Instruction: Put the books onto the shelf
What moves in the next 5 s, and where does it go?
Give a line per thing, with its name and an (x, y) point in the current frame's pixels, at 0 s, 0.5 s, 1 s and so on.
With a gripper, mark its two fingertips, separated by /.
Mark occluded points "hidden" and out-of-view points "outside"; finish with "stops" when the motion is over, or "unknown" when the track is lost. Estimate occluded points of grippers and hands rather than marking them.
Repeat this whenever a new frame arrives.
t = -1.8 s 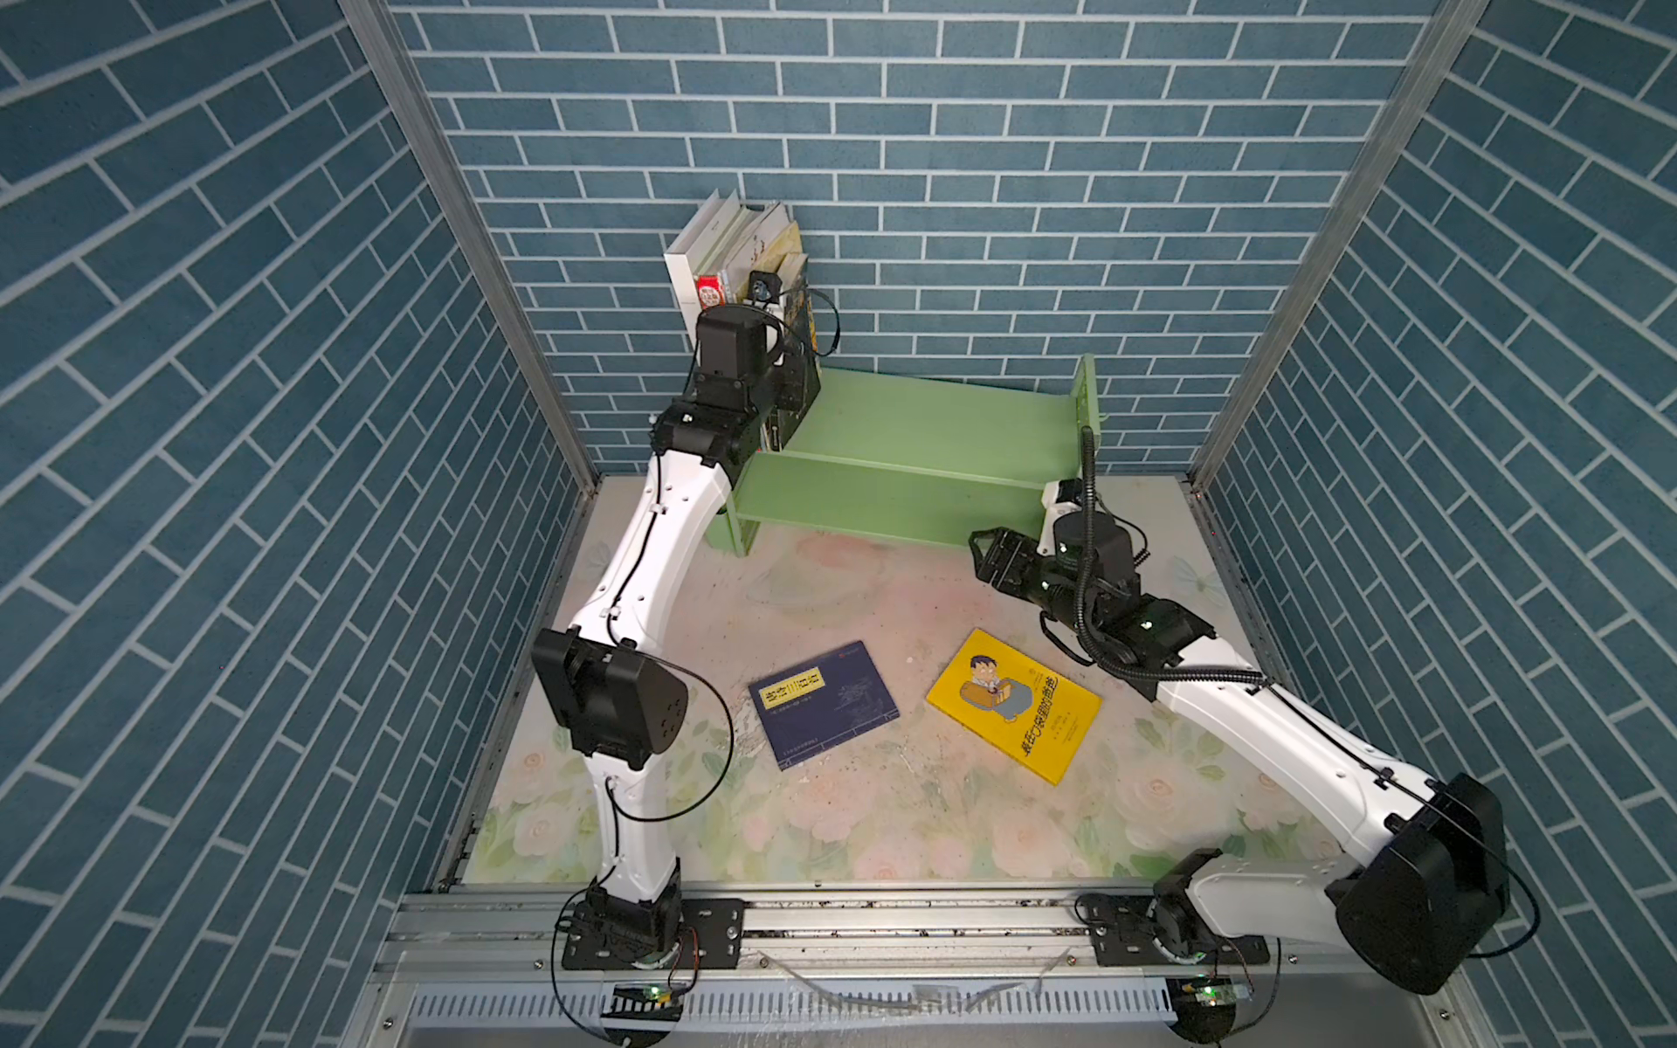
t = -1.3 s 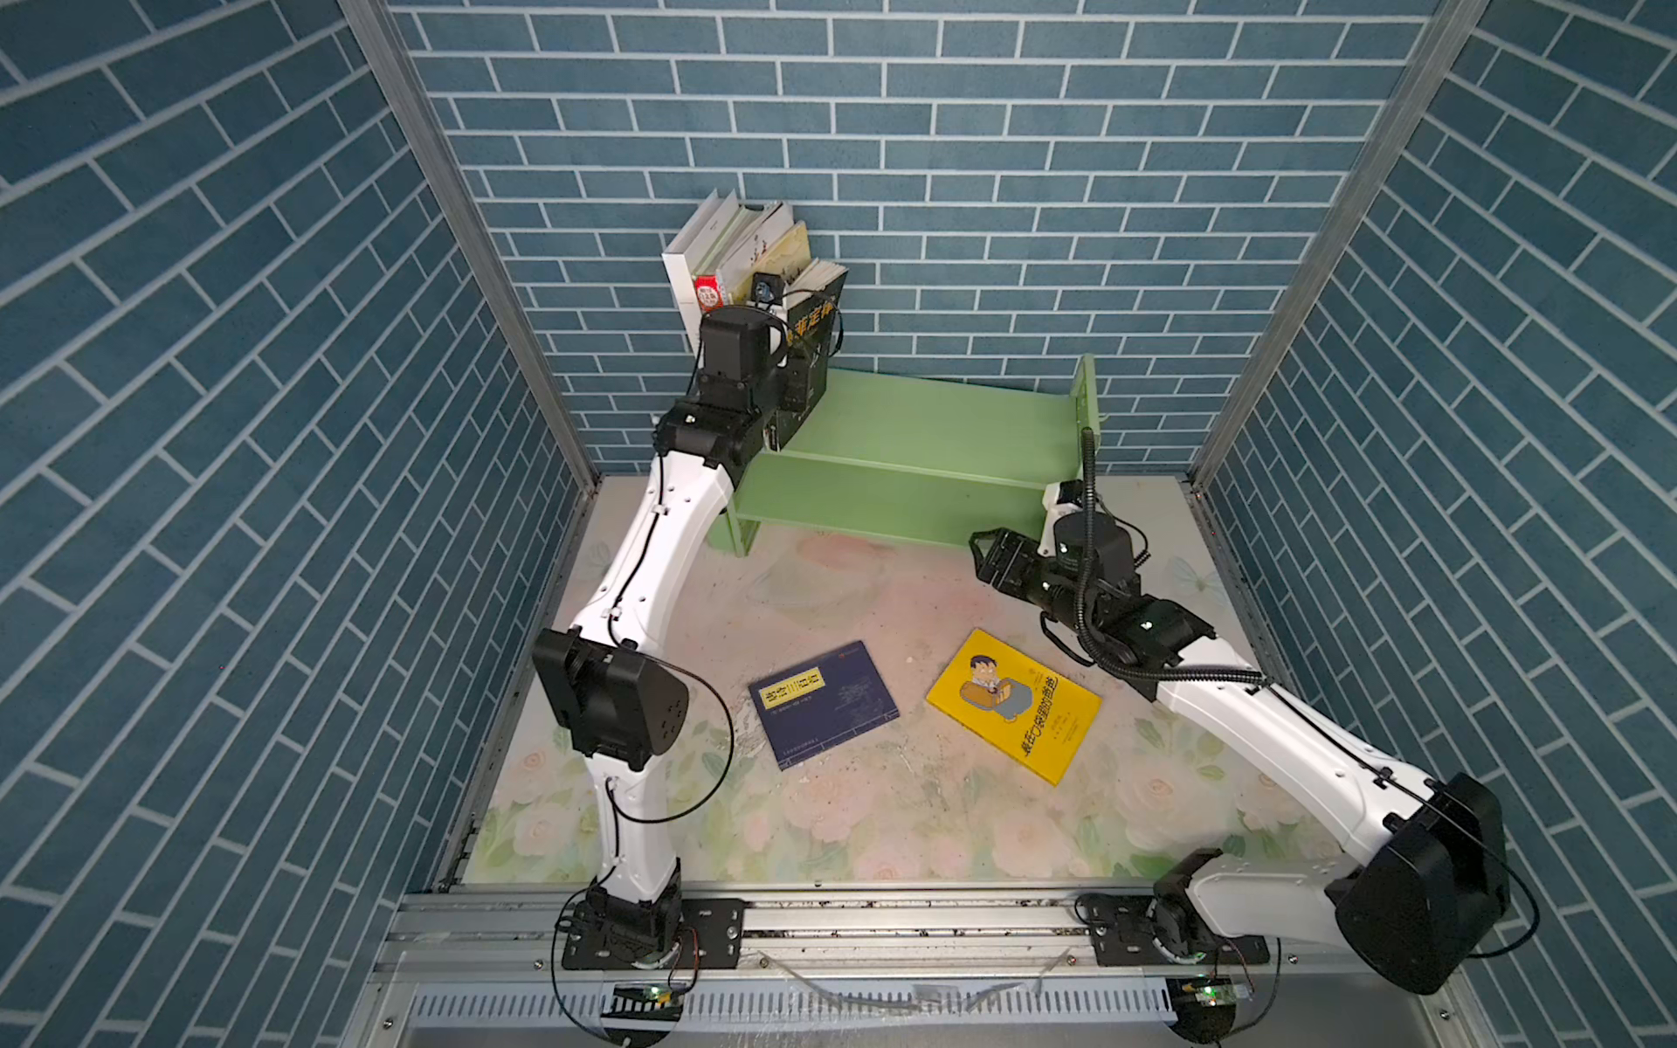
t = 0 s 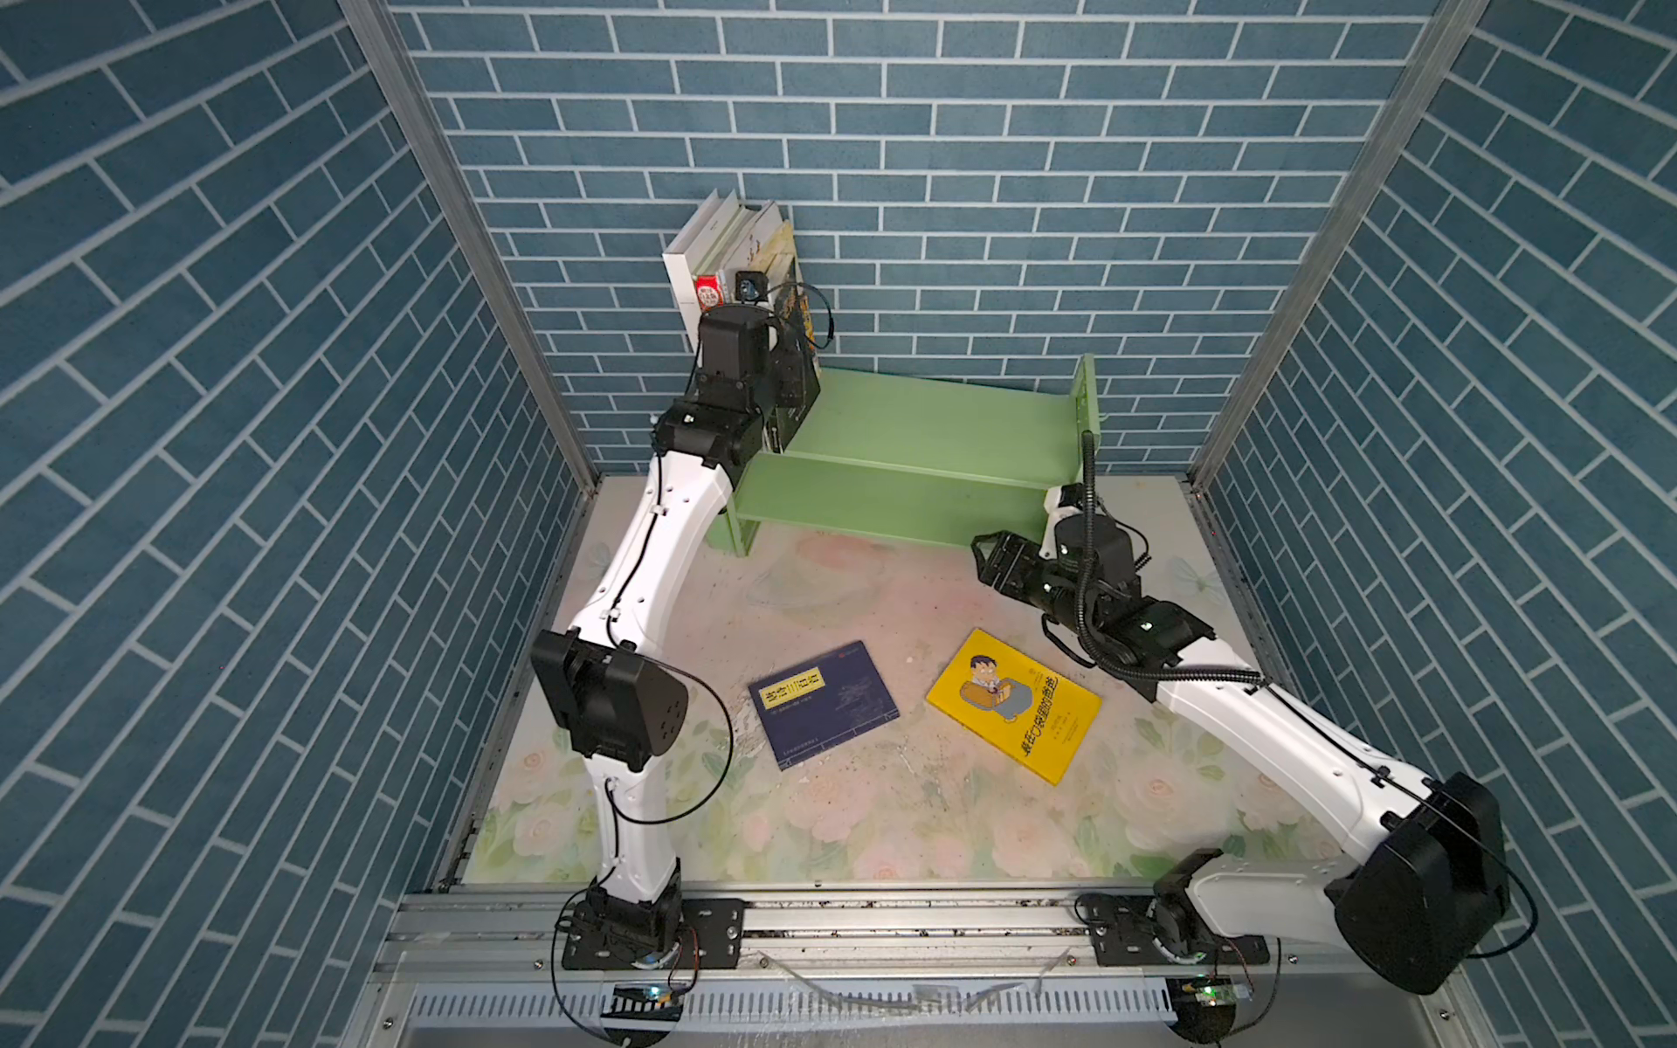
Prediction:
black book with deer cover: (789, 351) (789, 351) (793, 351) (786, 351) (822, 371) (871, 396) (915, 414) (958, 431) (975, 438) stops
cream and gold history book: (773, 327) (773, 327) (773, 327) (771, 327) (805, 350) (848, 377) (868, 386) (883, 391) stops
thin white book: (765, 320) (763, 320) (760, 320) (758, 320) (789, 344) (828, 374) (844, 383) (855, 386) stops
illustrated book with red spine logo: (744, 325) (744, 325) (742, 325) (739, 325) (765, 345) (798, 370) (810, 378) stops
large white book: (723, 312) (721, 312) (718, 312) (716, 312) (728, 333) (744, 359) (752, 366) stops
robot's left gripper: (767, 351)/(779, 351) (768, 349)/(779, 349) (755, 345)/(789, 346) (750, 341)/(775, 341) (739, 335)/(768, 334) (719, 324)/(755, 323) (711, 321)/(749, 321) (701, 336)/(752, 336) (682, 382)/(748, 377) (707, 542)/(768, 524) (725, 677)/(780, 650)
robot's right gripper: (977, 541)/(1017, 558) (979, 539)/(1019, 557) (976, 542)/(1016, 558) (975, 542)/(1015, 559) (975, 542)/(1015, 559) (975, 544)/(1014, 561) (974, 544)/(1013, 561) (970, 543)/(1008, 558) (983, 532)/(1022, 545) (961, 560)/(1000, 569) (903, 638)/(940, 645)

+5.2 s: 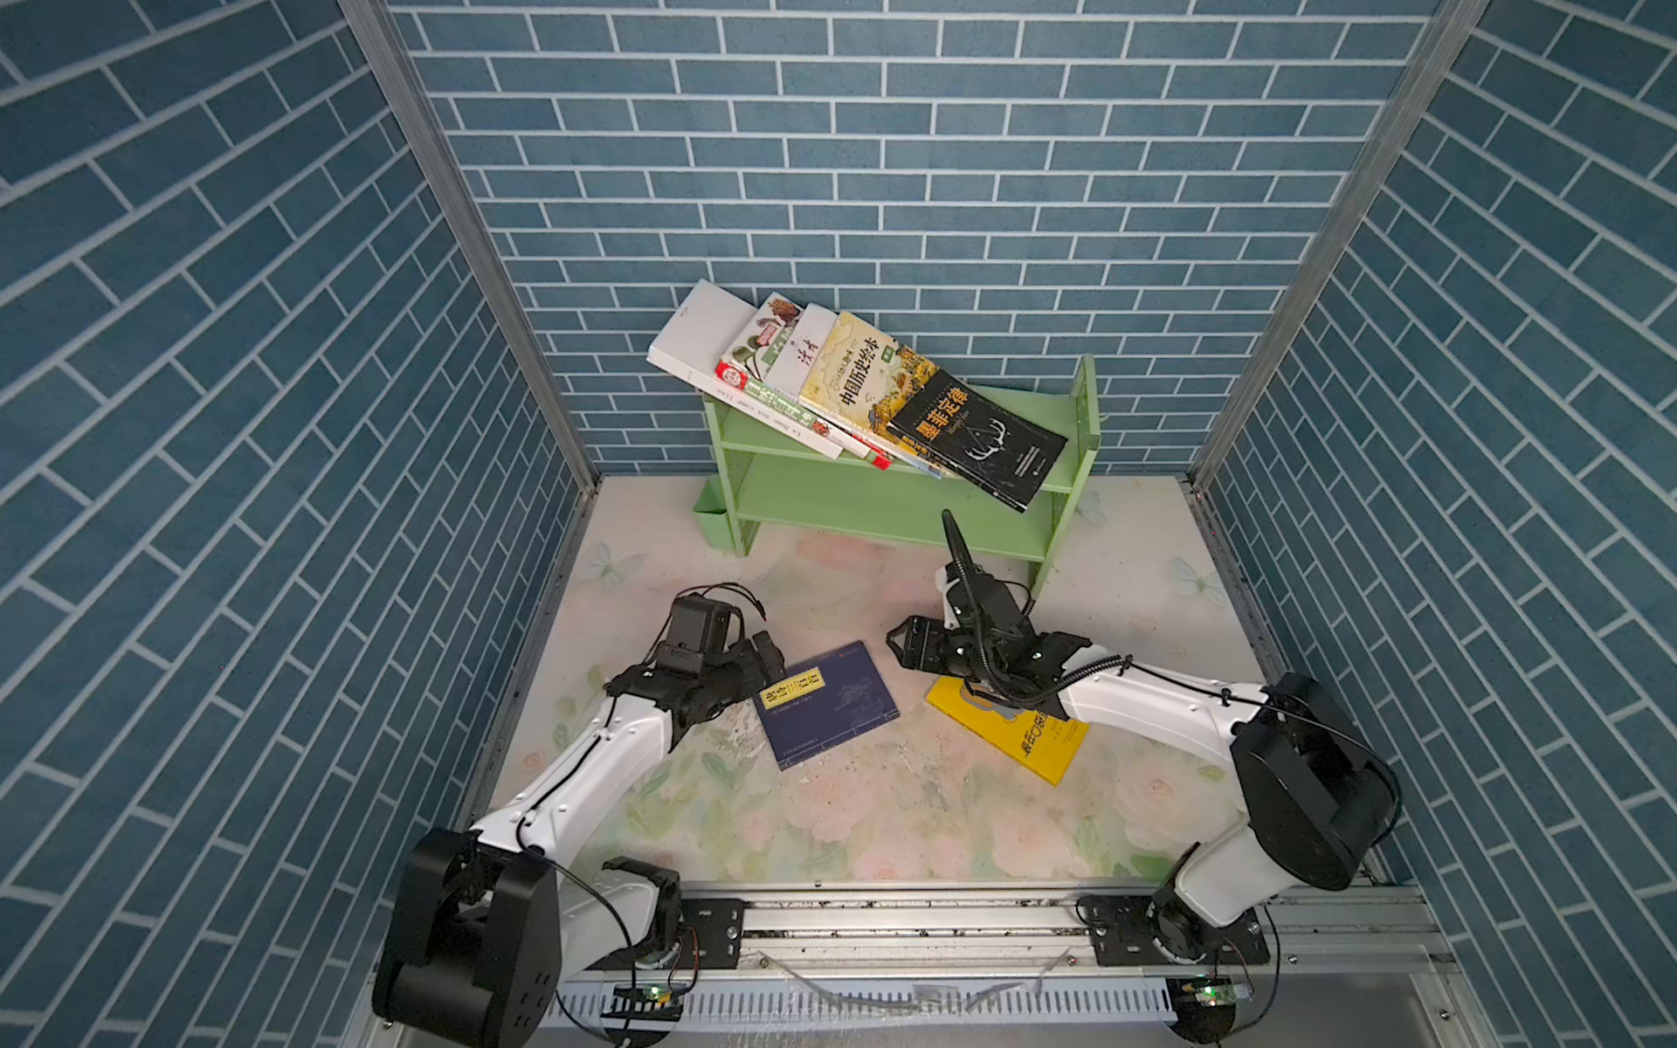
robot's left gripper: (728, 687)/(782, 658) (730, 708)/(782, 676) (738, 728)/(785, 693) (750, 720)/(793, 688) (760, 710)/(797, 683) (738, 647)/(788, 621) (735, 465)/(797, 448) (744, 418)/(799, 395) (765, 413)/(811, 386) (777, 412)/(822, 392) (779, 414)/(826, 398)
robot's right gripper: (889, 637)/(926, 644) (869, 653)/(906, 659) (857, 668)/(892, 673) (850, 682)/(883, 686) (849, 682)/(880, 686) (854, 652)/(891, 652) (898, 456)/(962, 444) (964, 418)/(1029, 424) (970, 435)/(1028, 451) stops

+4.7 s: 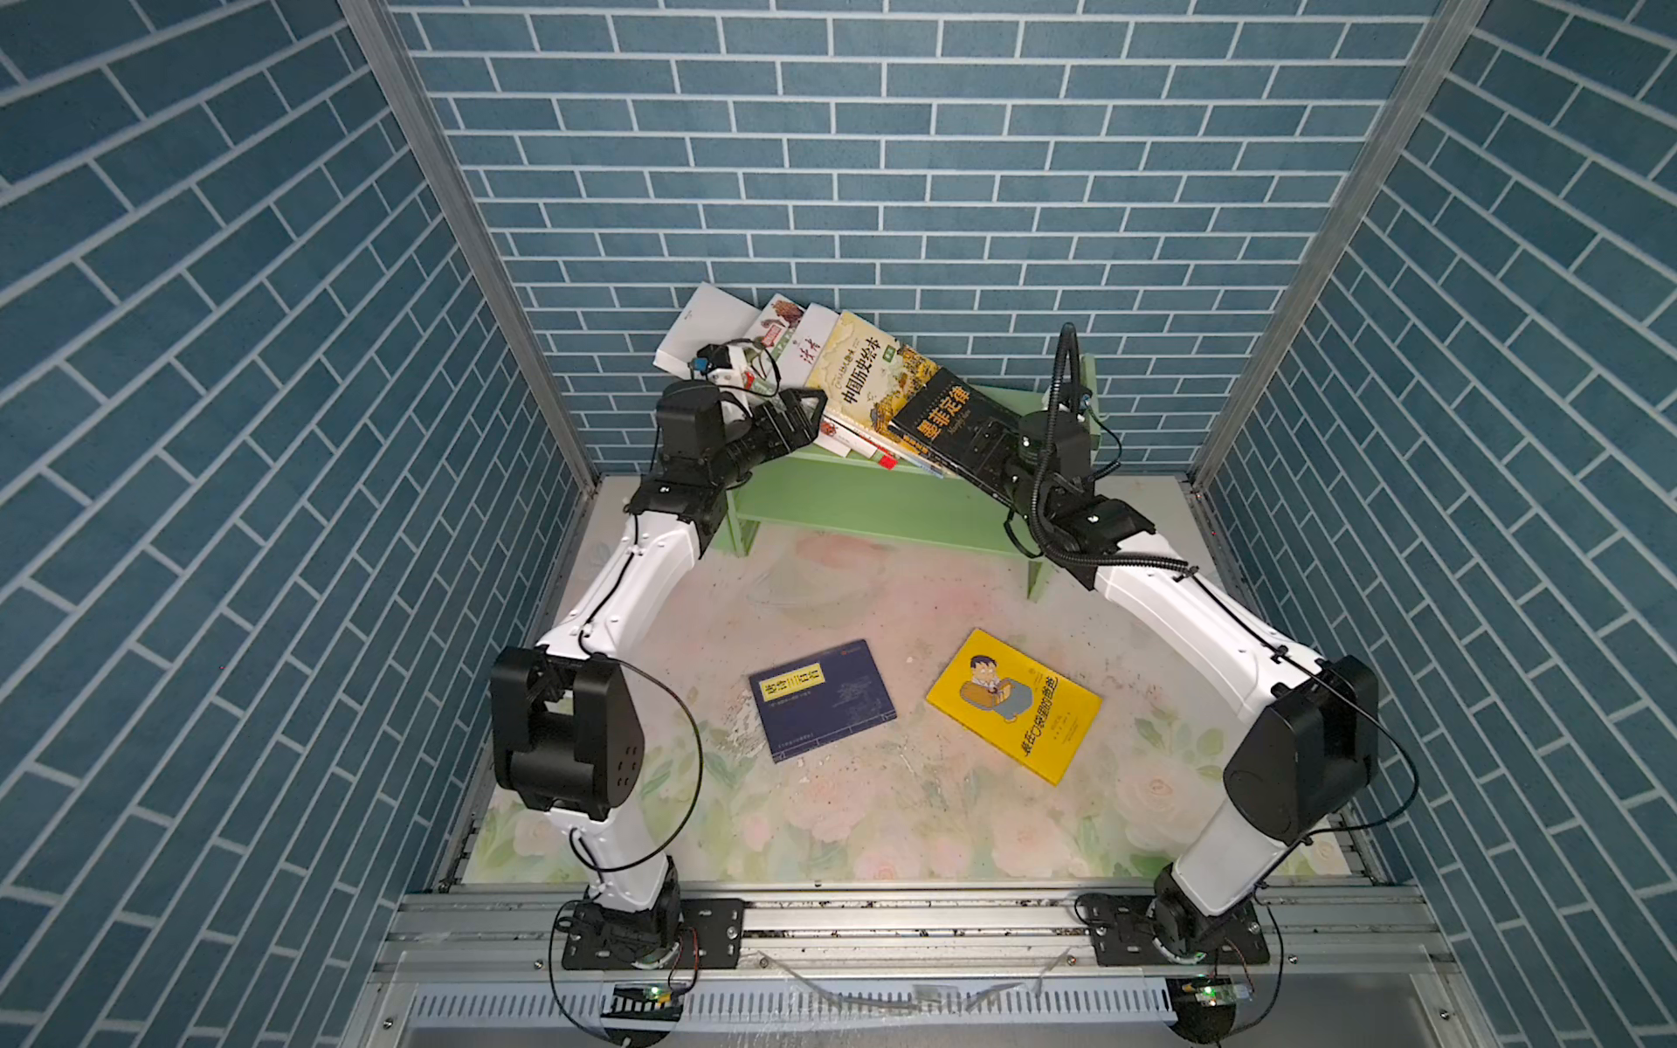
black book with deer cover: (972, 438) (972, 438) (972, 438) (931, 405) (899, 386) (883, 377) (867, 368) (859, 366) (857, 356) (847, 344) (827, 338)
cream and gold history book: (891, 393) (891, 393) (891, 393) (891, 393) (891, 393) (887, 391) (878, 386) (871, 383) (865, 373) (852, 361) (829, 352)
thin white book: (862, 388) (862, 388) (862, 388) (862, 388) (862, 388) (860, 386) (853, 380) (847, 376) (841, 367) (830, 355) (810, 344)
illustrated book with red spine logo: (825, 383) (825, 383) (825, 383) (825, 383) (825, 383) (822, 379) (817, 374) (815, 370) (812, 359) (803, 343) (786, 331)
large white book: (765, 372) (765, 372) (765, 372) (765, 372) (765, 372) (763, 367) (759, 361) (759, 356) (762, 342) (758, 324) (743, 303)
robot's left gripper: (779, 413)/(825, 395) (779, 414)/(826, 399) (778, 416)/(826, 401) (778, 419)/(826, 405) (780, 418)/(826, 406) (781, 414)/(826, 398) (776, 407)/(823, 391) (777, 402)/(823, 384) (790, 399)/(836, 377) (810, 374)/(837, 363) (771, 360)/(809, 355)
robot's right gripper: (974, 427)/(1021, 453) (1000, 439)/(1050, 463) (996, 449)/(1045, 471) (955, 431)/(995, 445) (929, 415)/(963, 426) (911, 406)/(941, 416) (891, 403)/(919, 414) (887, 415)/(914, 426) (879, 412)/(905, 422) (872, 404)/(896, 414) (829, 392)/(850, 400)

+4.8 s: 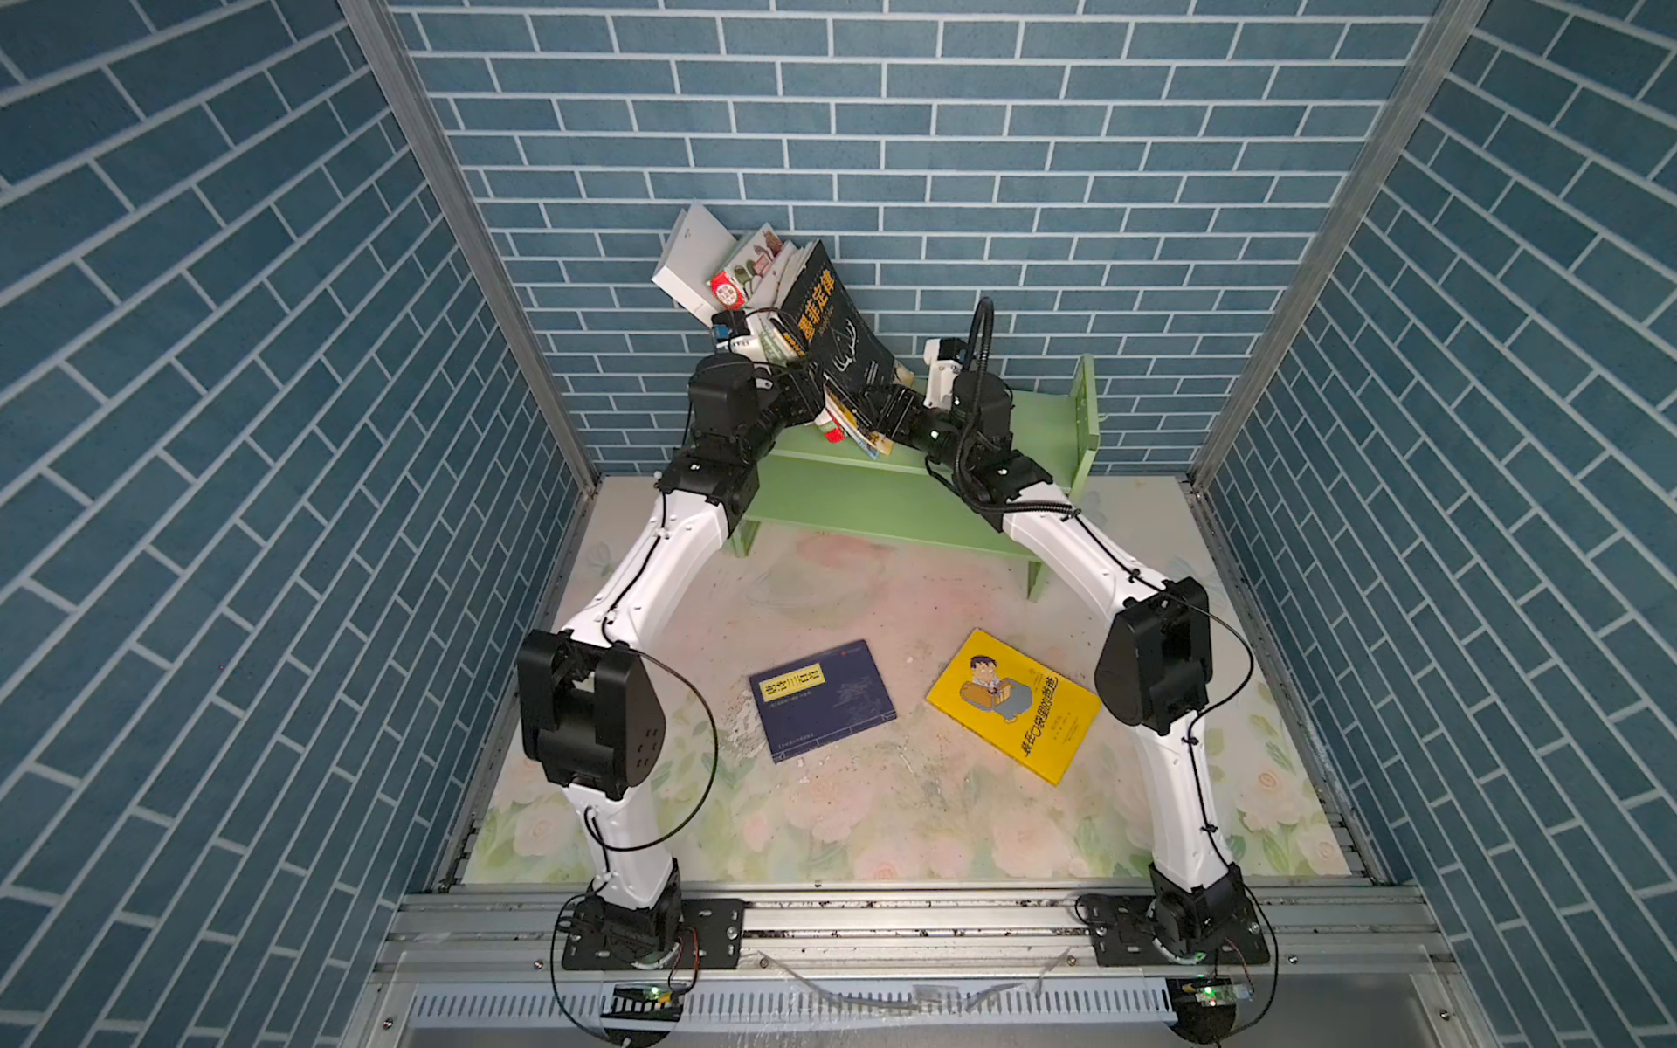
black book with deer cover: (836, 341) (813, 334) (798, 336) (797, 351) (789, 354) stops
cream and gold history book: (841, 356) (812, 345) (791, 337) (783, 335) stops
thin white book: (820, 348) (796, 337) (779, 330) (773, 330) stops
illustrated book with red spine logo: (794, 335) (774, 326) (762, 325) (760, 338) (752, 336) stops
large white book: (747, 314) (737, 285) (734, 279) (742, 309) (732, 317) stops
robot's left gripper: (791, 368)/(825, 359) (751, 352)/(795, 356) (737, 364)/(798, 375) (733, 373)/(797, 382) (723, 403)/(790, 407) (722, 400)/(789, 409) (668, 415)/(727, 406) (686, 422)/(738, 409) (688, 417)/(738, 403) (692, 430)/(742, 419) (702, 431)/(748, 419)
robot's right gripper: (853, 399)/(876, 407) (799, 392)/(819, 399) (787, 400)/(807, 406) (783, 404)/(805, 410) stops

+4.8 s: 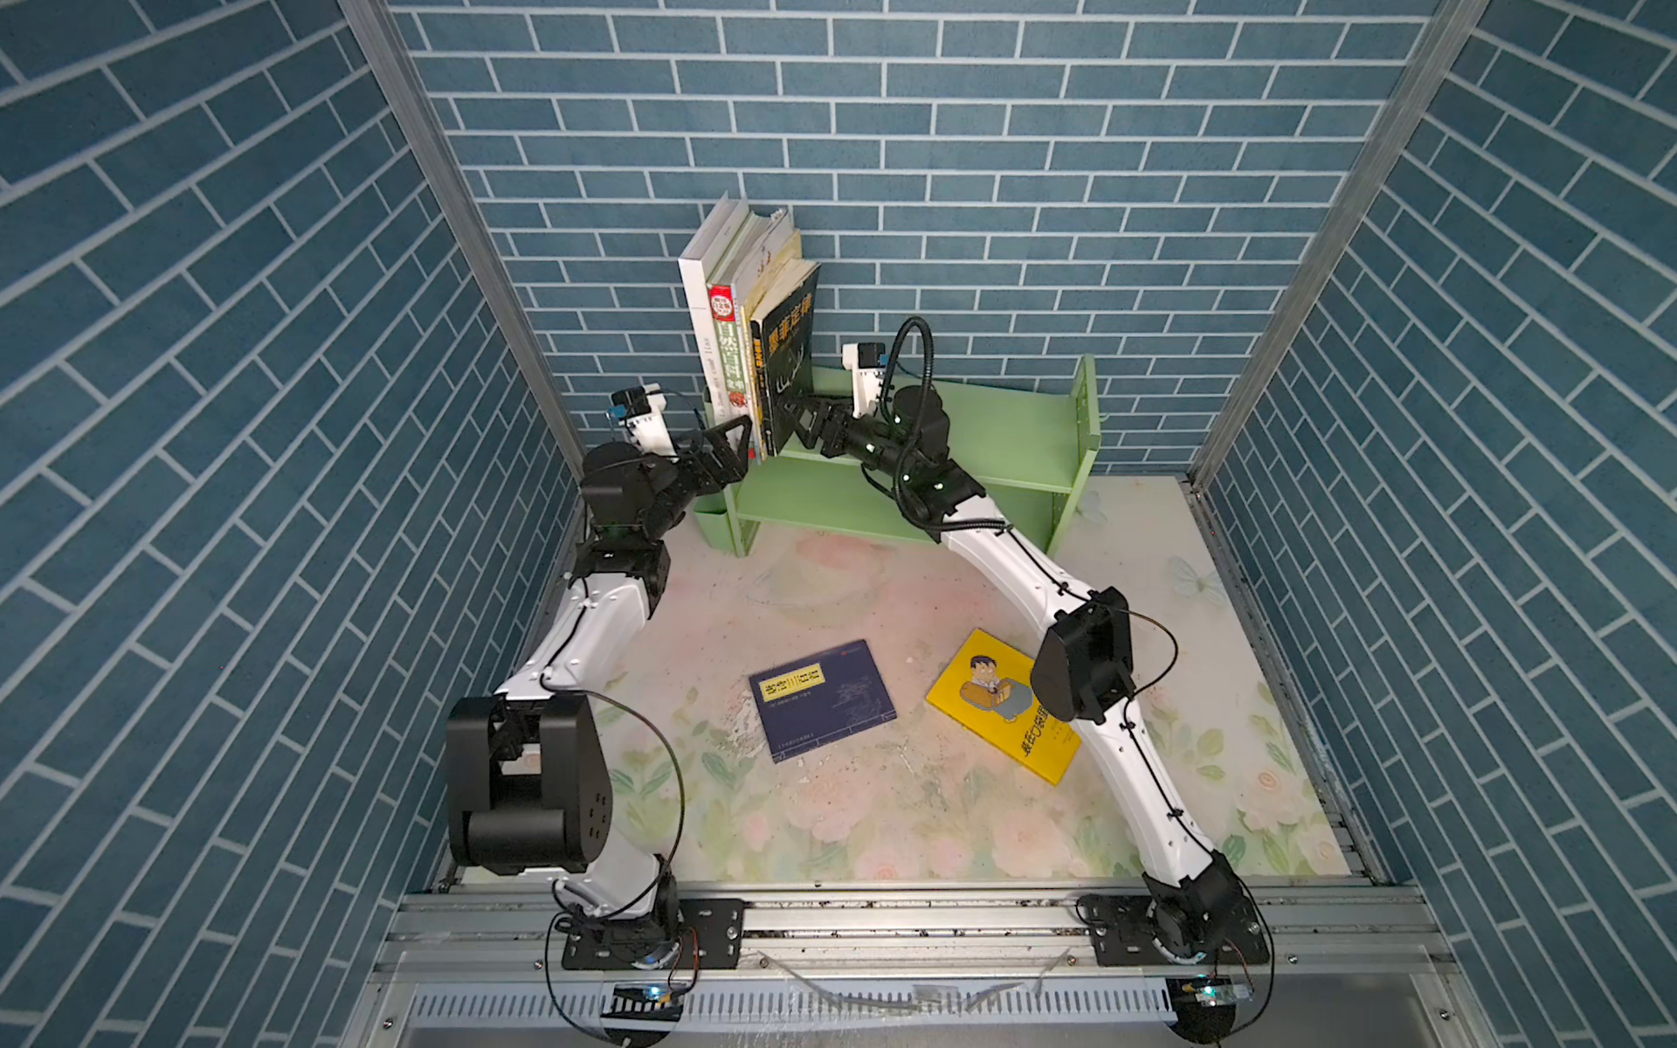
black book with deer cover: (781, 356) (781, 356) (783, 356) (812, 359) (833, 362) stops
cream and gold history book: (770, 338) (770, 338) (773, 338) (806, 344) (831, 348) stops
thin white book: (760, 327) (760, 327) (762, 327) (796, 338) (820, 346) stops
illustrated book with red spine logo: (744, 330) (744, 330) (746, 330) (748, 330) (749, 329) (804, 341) stops
large white book: (721, 317) (721, 317) (723, 317) (723, 316) (723, 314) (783, 325) (797, 331) (799, 333) (799, 333) (801, 329) (795, 319)
robot's left gripper: (700, 432)/(747, 420) (704, 422)/(748, 410) (705, 426)/(749, 413) (690, 414)/(739, 405) (704, 394)/(748, 383) (748, 391)/(803, 401) (764, 395)/(830, 420) (779, 351)/(842, 389) (787, 343)/(847, 389) (804, 331)/(852, 370) (802, 329)/(845, 362)
robot's right gripper: (774, 408)/(797, 406) (774, 408)/(797, 406) (775, 408)/(800, 405) (792, 411)/(821, 407) (810, 390)/(842, 387) stops

